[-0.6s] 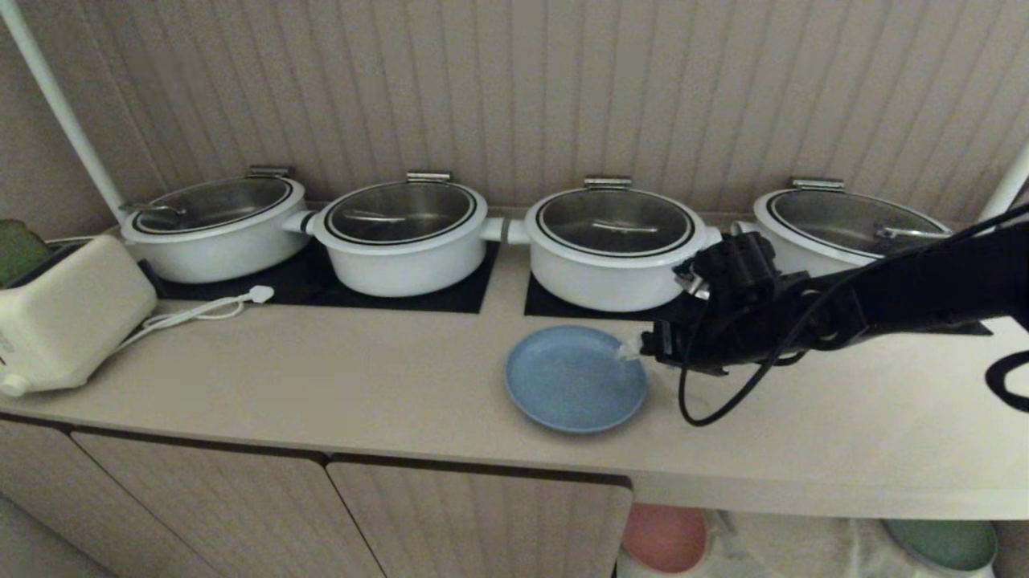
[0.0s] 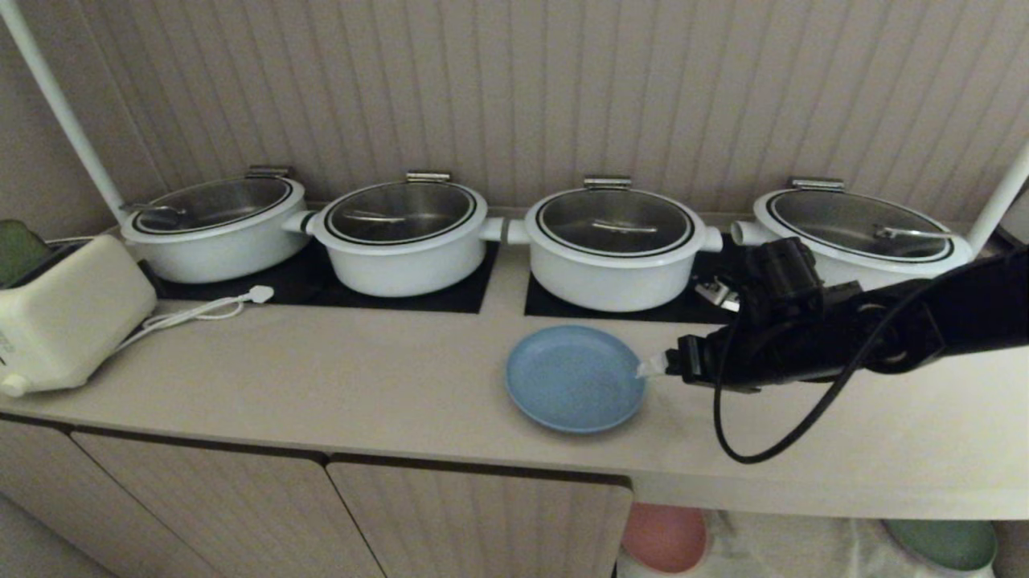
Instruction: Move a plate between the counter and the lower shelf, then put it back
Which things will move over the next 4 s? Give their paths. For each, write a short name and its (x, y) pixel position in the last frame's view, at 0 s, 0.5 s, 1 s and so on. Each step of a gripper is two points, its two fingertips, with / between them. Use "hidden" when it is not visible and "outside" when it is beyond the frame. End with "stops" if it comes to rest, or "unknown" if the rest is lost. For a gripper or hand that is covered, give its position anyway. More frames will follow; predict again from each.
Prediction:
robot's right gripper: (640, 377)/(689, 384) (683, 387)/(686, 388) (723, 401)/(725, 401) (852, 497)/(854, 497) (967, 565)/(970, 564) outside outside stops

